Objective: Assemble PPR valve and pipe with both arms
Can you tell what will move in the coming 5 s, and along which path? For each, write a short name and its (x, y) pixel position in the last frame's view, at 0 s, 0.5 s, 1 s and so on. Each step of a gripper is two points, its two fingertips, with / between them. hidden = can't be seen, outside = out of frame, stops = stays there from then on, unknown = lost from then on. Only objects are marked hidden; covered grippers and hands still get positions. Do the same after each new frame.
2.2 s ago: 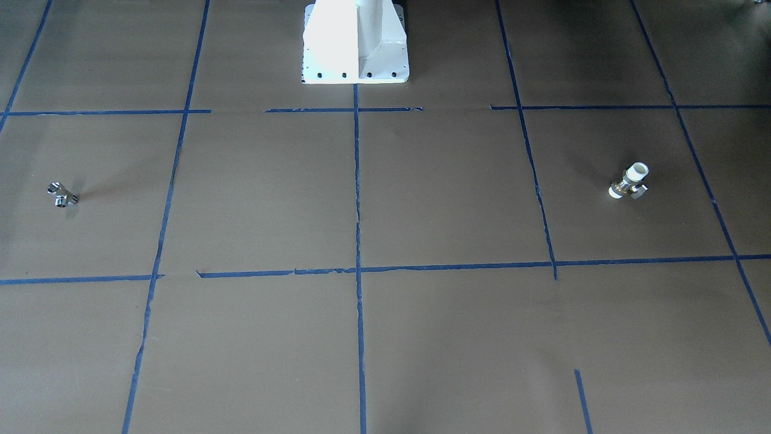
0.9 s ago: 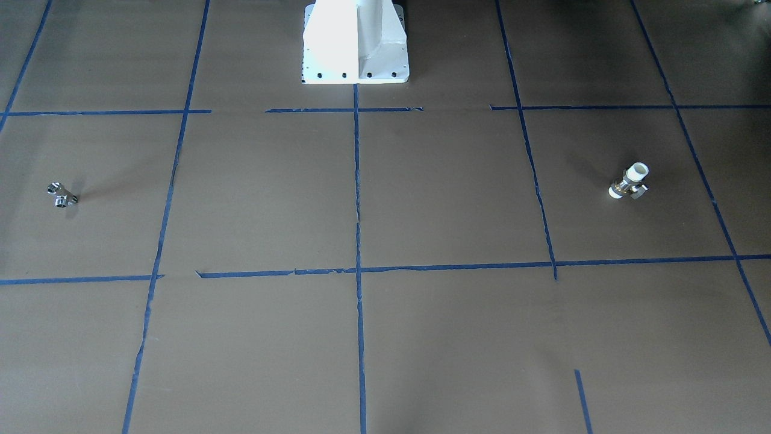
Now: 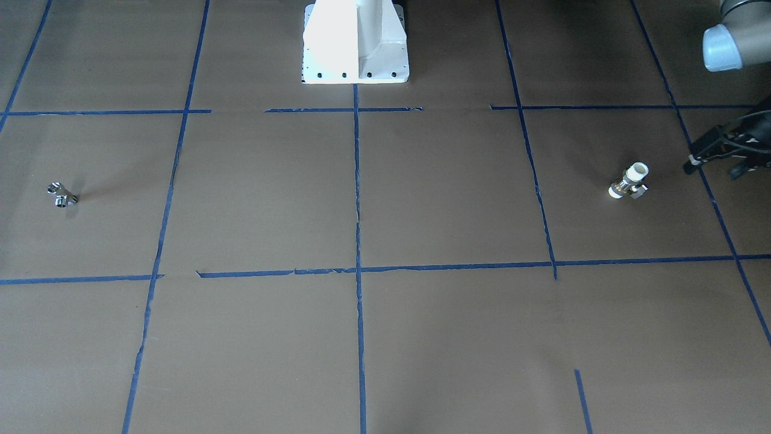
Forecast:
white PPR valve: (629, 181) (629, 181) (629, 181) (629, 181) (619, 182) (609, 184) (553, 180) (474, 177) (413, 180) (357, 183) (357, 182)
robot's left gripper: (728, 177)/(687, 172) (666, 170)/(626, 169) (653, 170)/(614, 169) (652, 170)/(614, 169) (641, 172)/(620, 171) (631, 170)/(616, 170) (570, 175)/(555, 177) (456, 156)/(440, 159) (381, 166)/(365, 170) (361, 173)/(345, 178) (360, 173)/(344, 177)

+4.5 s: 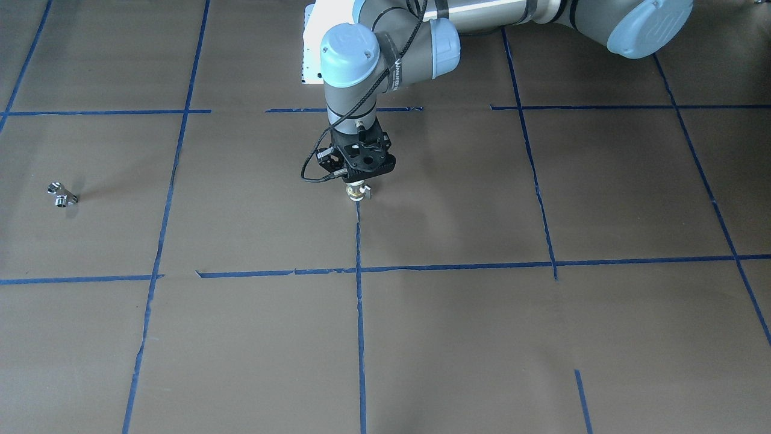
robot's left gripper: (361, 173)/(345, 178) (360, 173)/(344, 177) (381, 162)/(339, 172) (468, 168)/(424, 168) (637, 190)/(588, 181) outside/(749, 138) outside/(766, 114) stops
robot's right gripper: outside outside outside outside outside outside (2, 193)/outside (70, 195)/(27, 198) (88, 191)/(48, 194) stops

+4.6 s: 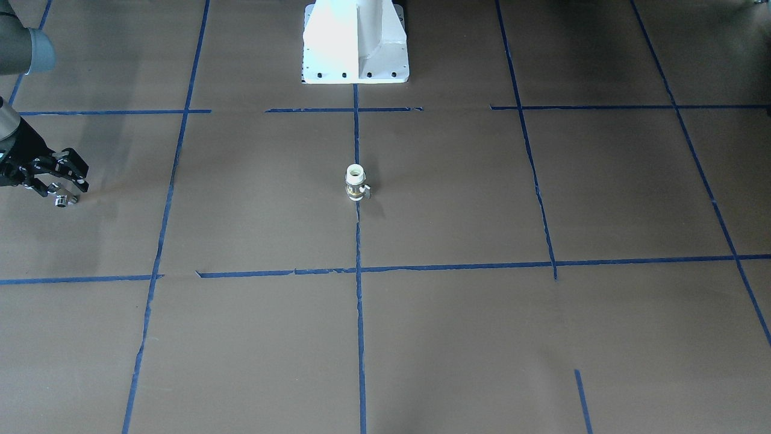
chrome pipe fitting: (61, 194) (61, 195) (60, 196) (75, 195) (139, 191) (208, 183) (301, 165) (333, 162) (351, 162) stops
robot's right gripper: (85, 189)/(48, 193) (82, 190)/(45, 194) (67, 194)/(53, 195) (66, 196)/(52, 198) (102, 202)/(87, 202) (222, 184)/(207, 181) (311, 164)/(298, 159) (358, 173)/(346, 166) (355, 167)/(343, 160) (357, 163)/(345, 157) (359, 162)/(347, 155)

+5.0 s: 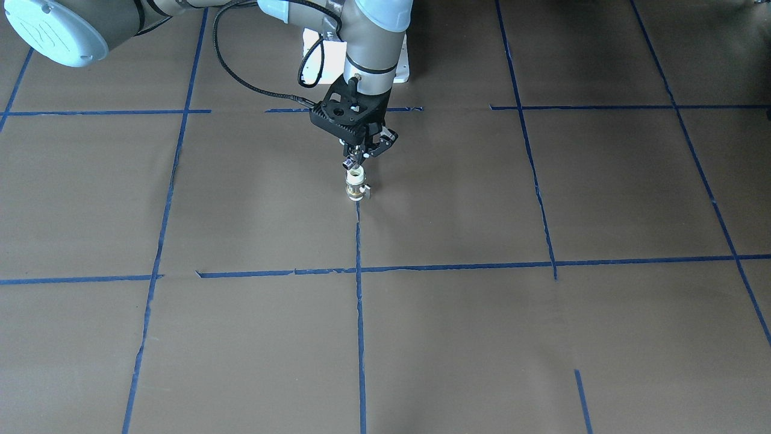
robot's right gripper: (359, 162)/(347, 155) (358, 165)/(346, 158) (358, 164)/(346, 158) (358, 165)/(346, 158) (358, 165)/(347, 159) (358, 166)/(346, 159) (361, 171)/(349, 165) (359, 173)/(348, 167) (362, 173)/(345, 164) (375, 173)/(334, 155) (319, 207)/(272, 193)

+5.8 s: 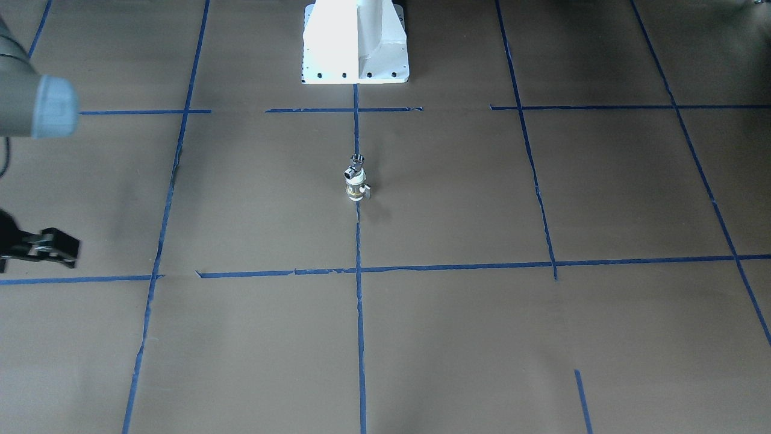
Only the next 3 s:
robot's right gripper: (70, 260)/(6, 265) outside outside outside stops

